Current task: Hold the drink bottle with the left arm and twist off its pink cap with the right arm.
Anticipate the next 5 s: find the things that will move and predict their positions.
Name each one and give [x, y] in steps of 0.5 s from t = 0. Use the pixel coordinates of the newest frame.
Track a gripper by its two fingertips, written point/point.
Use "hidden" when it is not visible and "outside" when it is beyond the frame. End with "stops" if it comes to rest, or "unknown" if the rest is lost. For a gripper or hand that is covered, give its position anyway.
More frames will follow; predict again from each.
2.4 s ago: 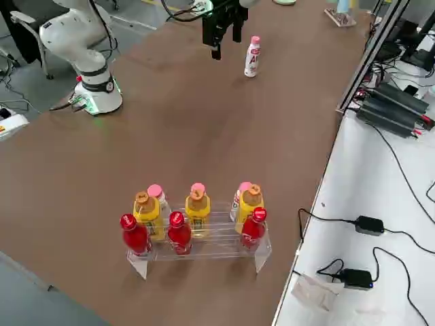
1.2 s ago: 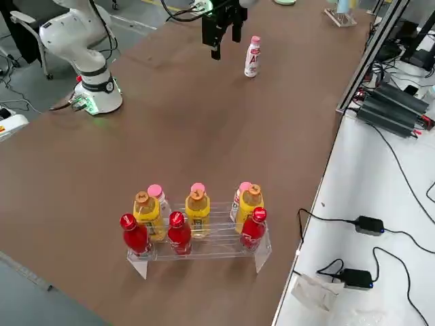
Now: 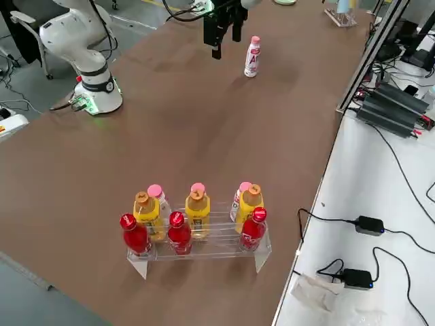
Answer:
left gripper: [217, 58]/[237, 41] [216, 58]/[236, 41] [215, 58]/[235, 41] [214, 59]/[234, 42] [213, 59]/[233, 42] [215, 56]/[234, 39] [218, 53]/[234, 37] [221, 53]/[235, 37] [225, 51]/[237, 35] [231, 48]/[241, 32] [240, 43]/[248, 28]
right gripper: outside outside [305, 14]/[325, 16] [296, 20]/[315, 23] [287, 27]/[306, 31] [275, 31]/[291, 38] [266, 35]/[281, 44] [261, 40]/[275, 49] [257, 46]/[270, 55] [255, 51]/[267, 61] [255, 53]/[268, 63]

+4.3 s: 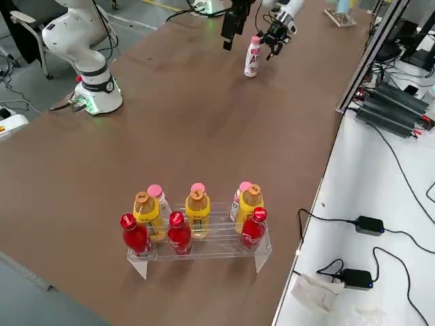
left gripper: [227, 50]/[239, 34] [236, 45]/[246, 30] [245, 41]/[253, 25] [250, 38]/[257, 23] [253, 36]/[258, 22] [255, 35]/[260, 21] [256, 35]/[261, 21] [255, 38]/[259, 25] [253, 41]/[257, 30] [253, 42]/[256, 32] [252, 43]/[255, 35]
right gripper: [255, 50]/[267, 60] [255, 52]/[268, 62] [255, 55]/[268, 64] [254, 56]/[267, 66] [252, 57]/[264, 66] [249, 58]/[262, 67] [247, 57]/[259, 67] stops

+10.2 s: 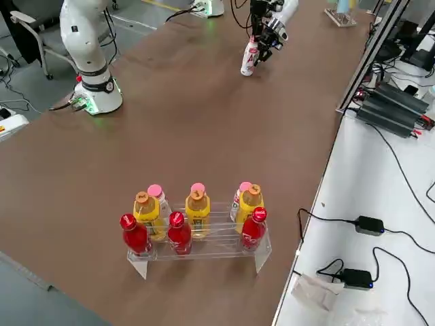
left gripper: [257, 41]/[254, 35] [259, 41]/[253, 33] [261, 41]/[252, 31] [257, 38]/[258, 26] [254, 38]/[259, 28] [250, 38]/[259, 30] [248, 38]/[259, 32] [247, 39]/[258, 33] stops

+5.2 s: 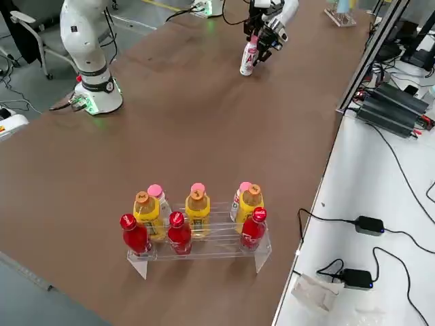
left gripper: [249, 41]/[257, 36] [249, 41]/[256, 36] [250, 41]/[256, 36] [250, 41]/[255, 36] [250, 41]/[255, 36] [251, 41]/[254, 35] [252, 40]/[254, 35] [253, 39]/[253, 34] [254, 39]/[252, 34] [255, 38]/[253, 33] [257, 37]/[255, 32]

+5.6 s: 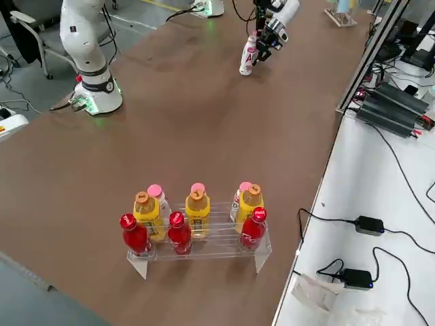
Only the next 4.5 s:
pink bottle cap: [257, 33] [253, 56] [245, 72] [237, 87] [234, 97] [232, 107] stops
left gripper: [259, 36]/[257, 31] [255, 60]/[253, 54] [247, 75]/[245, 69] [239, 90]/[238, 84] [241, 85]/[240, 76] [244, 80]/[243, 69] [240, 52]/[245, 40] [234, 38]/[244, 25] [227, 34]/[241, 20] [222, 31]/[239, 17]
right gripper: [244, 58]/[253, 65] [243, 57]/[254, 65] [244, 56]/[255, 66] [244, 56]/[257, 67] [248, 53]/[261, 63] [253, 50]/[264, 59] [263, 42]/[271, 51] [273, 30]/[280, 39] [282, 15]/[290, 26] [288, 6]/[296, 18]

